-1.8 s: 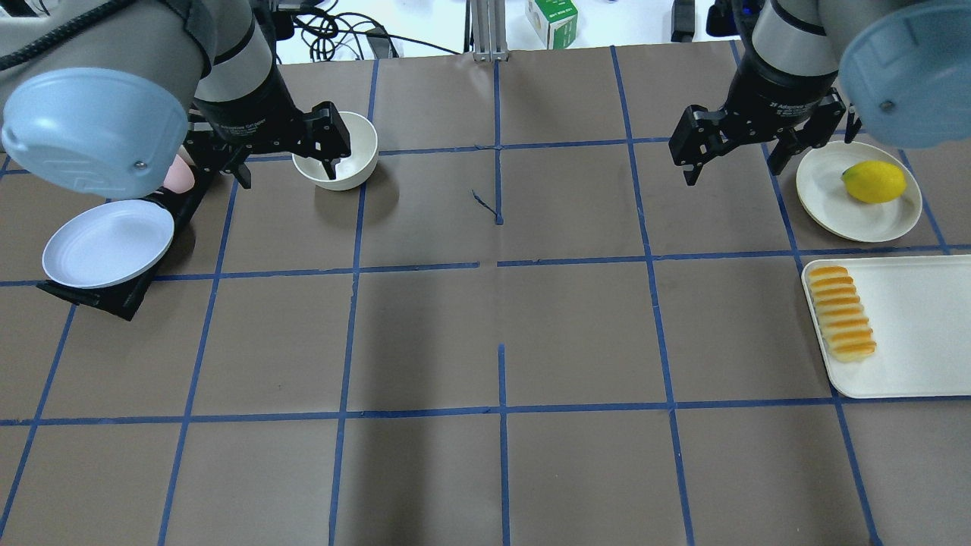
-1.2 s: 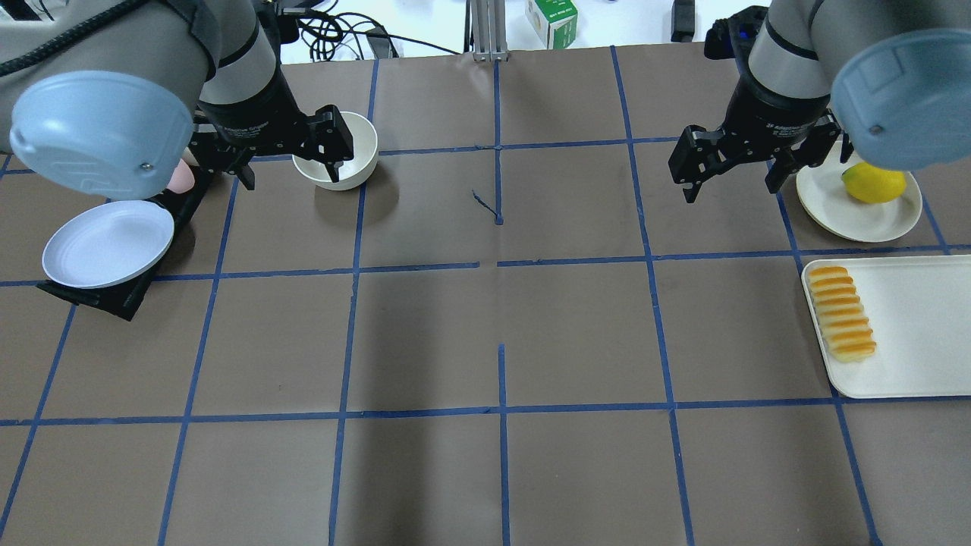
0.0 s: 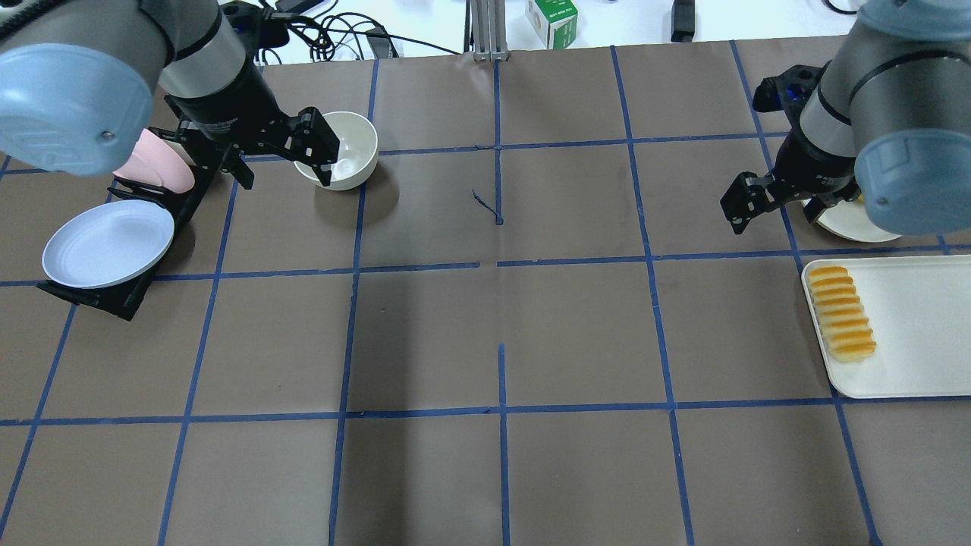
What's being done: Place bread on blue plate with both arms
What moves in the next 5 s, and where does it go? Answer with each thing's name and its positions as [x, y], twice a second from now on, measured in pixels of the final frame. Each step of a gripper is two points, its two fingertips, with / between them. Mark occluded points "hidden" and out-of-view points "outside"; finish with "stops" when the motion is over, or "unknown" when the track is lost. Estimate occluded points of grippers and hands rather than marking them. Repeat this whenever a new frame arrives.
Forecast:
blue plate: [108, 243] [108, 243] [108, 243] [108, 243] [108, 243] [108, 243] [108, 243] [109, 245] [112, 251] [167, 248] [225, 244]
ridged yellow bread: [842, 312] [842, 312] [842, 312] [842, 312] [842, 312] [842, 312] [842, 312] [842, 312] [845, 310] [861, 290] [877, 269]
robot's left gripper: [252, 184]/[323, 180] [109, 197]/[178, 174] [45, 237]/[109, 208] [23, 270]/[83, 239] outside/[56, 263] [4, 287]/[56, 256] [33, 283]/[71, 258] [56, 274]/[60, 271] [56, 274]/[56, 274] [57, 279]/[57, 279] [138, 263]/[138, 263]
robot's right gripper: [737, 228]/[804, 218] [740, 264]/[803, 254] [755, 282]/[817, 272] [797, 295]/[858, 285] [816, 310]/[873, 299] [818, 317]/[873, 305] [817, 320]/[871, 306] [817, 318]/[870, 305] [824, 315]/[860, 306] [849, 297]/[856, 296] [868, 274]/[876, 272]

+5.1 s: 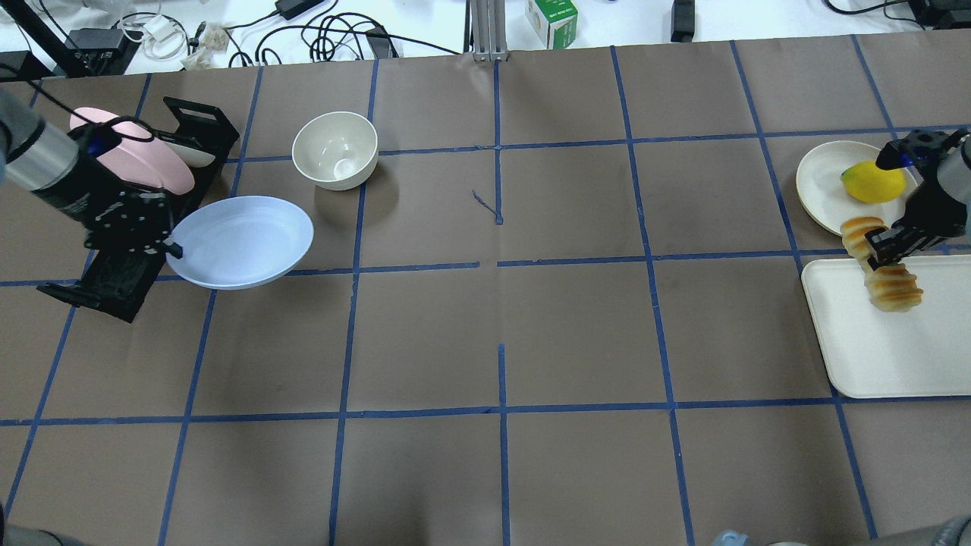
blue plate: [240, 243] [345, 240] [450, 238] [502, 237] stops
ridged yellow bread: [881, 264] [840, 243] [798, 223] [724, 218] [618, 230] [531, 240] [519, 246] stops
robot's left gripper: [177, 256]/[177, 256] [332, 231]/[332, 231] [427, 243]/[427, 243] [443, 241]/[450, 237] [381, 210]/[430, 191] [292, 190]/[362, 181] [263, 186]/[340, 180] [294, 171]/[366, 160] [290, 174]/[364, 162] stops
robot's right gripper: [874, 266]/[881, 264] [868, 237]/[874, 235] [813, 215]/[821, 214] [715, 214]/[722, 213] [606, 224]/[613, 224] [526, 226]/[532, 226] [513, 235]/[519, 235] [504, 241]/[529, 242] [496, 219]/[550, 220] [560, 155]/[622, 149] [647, 141]/[721, 133]

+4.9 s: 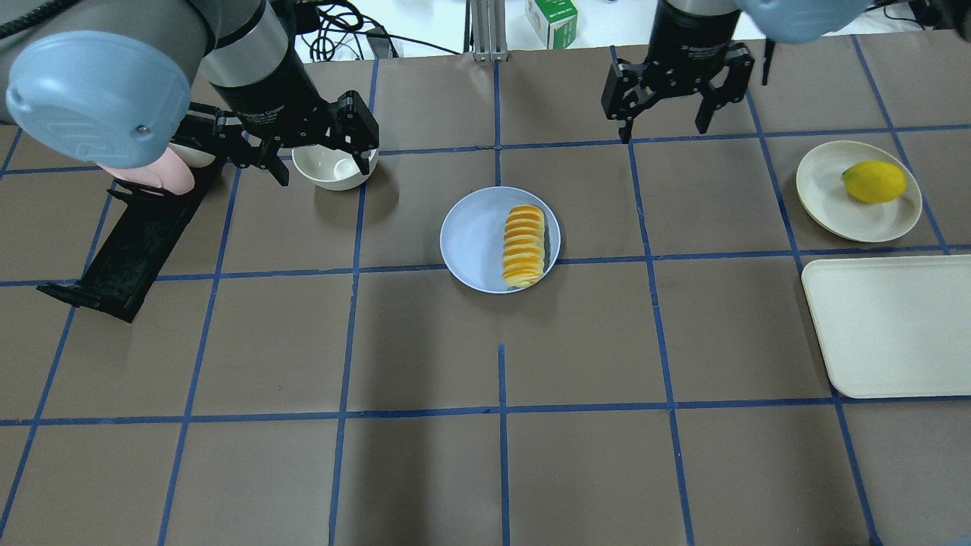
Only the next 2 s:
robot's right gripper: [626, 139]/[696, 130] [662, 143]/[740, 133] [664, 150]/[744, 141] [660, 155]/[740, 148] [659, 153]/[739, 147]

